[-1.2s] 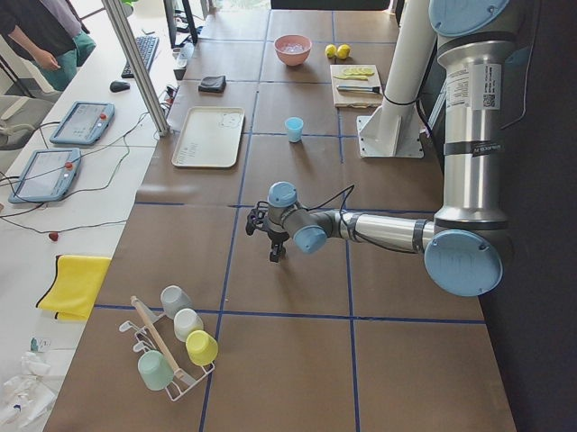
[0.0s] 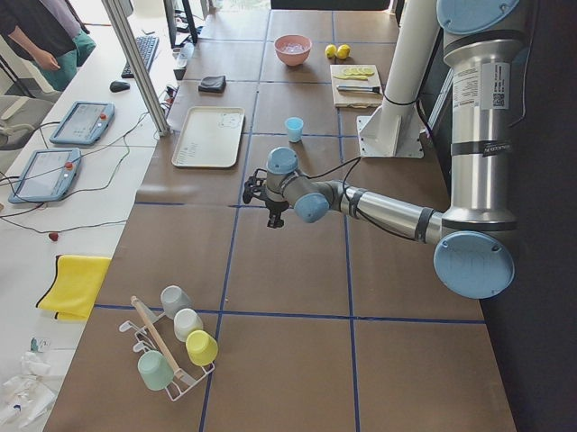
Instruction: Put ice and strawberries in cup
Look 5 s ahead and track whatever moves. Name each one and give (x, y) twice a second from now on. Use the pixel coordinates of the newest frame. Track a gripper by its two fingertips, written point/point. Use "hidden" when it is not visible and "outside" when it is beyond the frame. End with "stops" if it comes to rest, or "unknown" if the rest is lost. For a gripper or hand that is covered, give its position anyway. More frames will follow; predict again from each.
robot's left gripper: (275, 227)/(277, 220) (283, 180)/(285, 174) (288, 142)/(290, 137) (293, 125)/(294, 120) (292, 116)/(292, 112) (291, 118)/(291, 114) (293, 117)/(293, 113) (293, 117)/(293, 105) (292, 118)/(293, 104) (282, 130)/(287, 116) (254, 154)/(265, 138)

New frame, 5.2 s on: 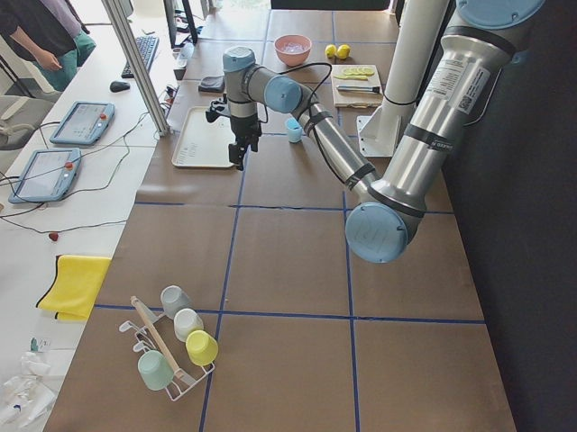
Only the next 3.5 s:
robot's left gripper: (242, 169)/(255, 152) (221, 215)/(238, 193) (225, 276)/(242, 247) (244, 303)/(254, 270) (245, 304)/(252, 271) stops

